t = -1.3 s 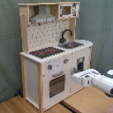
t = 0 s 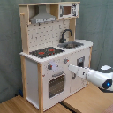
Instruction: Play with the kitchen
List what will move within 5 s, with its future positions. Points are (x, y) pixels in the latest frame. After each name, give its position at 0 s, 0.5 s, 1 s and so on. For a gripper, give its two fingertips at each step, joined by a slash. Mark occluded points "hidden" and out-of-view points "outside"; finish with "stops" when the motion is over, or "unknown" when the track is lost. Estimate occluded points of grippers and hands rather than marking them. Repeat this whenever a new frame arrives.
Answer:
white robot gripper: (69, 66)/(77, 68) (68, 66)/(75, 70) (68, 66)/(74, 71) (68, 65)/(73, 72) (68, 66)/(72, 74) (68, 67)/(71, 76) (67, 68)/(70, 77) (67, 69)/(68, 78) (65, 69)/(66, 79) (62, 69)/(64, 80) (61, 69)/(63, 80)

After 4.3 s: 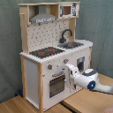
white toy oven door with window and grey handle: (57, 87) (57, 87) (57, 87) (58, 87) (59, 88) (60, 89) (61, 90) (62, 91) (63, 92) (63, 93) (63, 93)
white robot gripper: (63, 70)/(65, 80) (61, 69)/(63, 80) (60, 69)/(62, 79) (63, 72)/(63, 77) (65, 74)/(65, 77) (66, 75)/(66, 78) (67, 76)/(67, 79) (67, 77)/(67, 80) (68, 78)/(68, 81) (68, 79)/(68, 82) (69, 79)/(69, 83)

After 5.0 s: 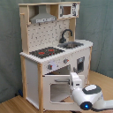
white robot gripper: (69, 79)/(69, 83) (69, 79)/(69, 88) (68, 79)/(68, 90) (66, 74)/(67, 85) (66, 68)/(67, 79) (66, 61)/(68, 72) (68, 57)/(70, 68) (70, 54)/(73, 65) (72, 51)/(76, 61) (74, 48)/(79, 57) (75, 47)/(81, 55)

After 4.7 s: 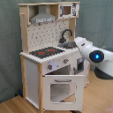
white robot gripper: (75, 47)/(80, 56) (75, 47)/(81, 55) (75, 48)/(82, 54) (75, 49)/(83, 55) (74, 51)/(83, 56) (74, 54)/(83, 57) (73, 56)/(83, 59) (72, 58)/(82, 60) (71, 60)/(81, 62) (69, 62)/(80, 63) (68, 64)/(78, 66)

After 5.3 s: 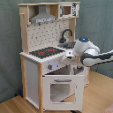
white toy oven door with window and grey handle: (63, 93) (63, 93) (63, 93) (63, 93) (63, 93) (63, 93) (63, 93) (63, 93) (63, 93) (63, 94) (63, 96)
white robot gripper: (67, 66)/(78, 68) (69, 69)/(79, 70) (72, 72)/(80, 72) (74, 72)/(77, 72) (74, 73)/(77, 73) (74, 74)/(77, 74) (72, 76)/(75, 76) (70, 79)/(73, 79) (70, 82)/(73, 82) (70, 83)/(73, 83) (70, 84)/(72, 84)

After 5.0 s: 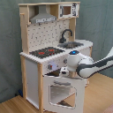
white toy oven door with window and grey handle: (63, 96) (62, 99) (62, 100) stops
white robot gripper: (70, 84)/(72, 84) (69, 85)/(71, 86) (68, 84)/(71, 85) (68, 81)/(72, 82) (69, 79)/(74, 81) (69, 76)/(78, 79) (70, 73)/(81, 77) (72, 70)/(84, 74) (74, 65)/(86, 69) (76, 60)/(88, 64) (78, 56)/(90, 59)

